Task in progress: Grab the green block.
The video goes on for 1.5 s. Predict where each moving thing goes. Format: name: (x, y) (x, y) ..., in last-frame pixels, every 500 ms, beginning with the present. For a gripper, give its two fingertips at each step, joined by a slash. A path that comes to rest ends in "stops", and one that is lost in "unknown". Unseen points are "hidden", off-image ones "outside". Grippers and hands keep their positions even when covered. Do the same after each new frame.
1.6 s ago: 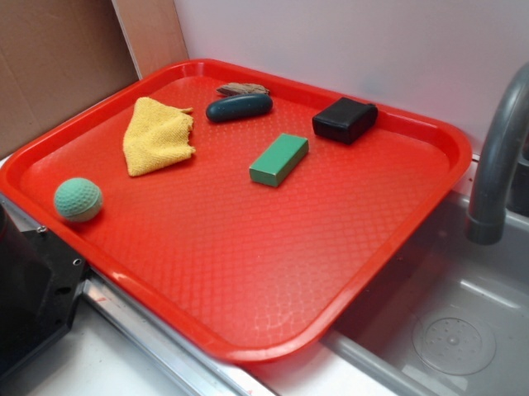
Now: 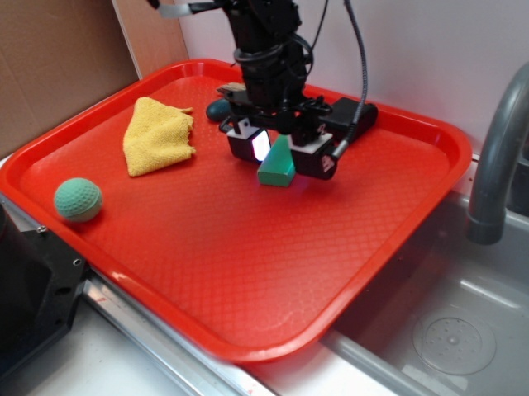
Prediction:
green block: (282, 158) (261, 170) (241, 181) (152, 92)
robot's right gripper: (273, 164)/(324, 175) (283, 162)/(324, 171) (254, 166)/(291, 177) (153, 55)/(188, 67)

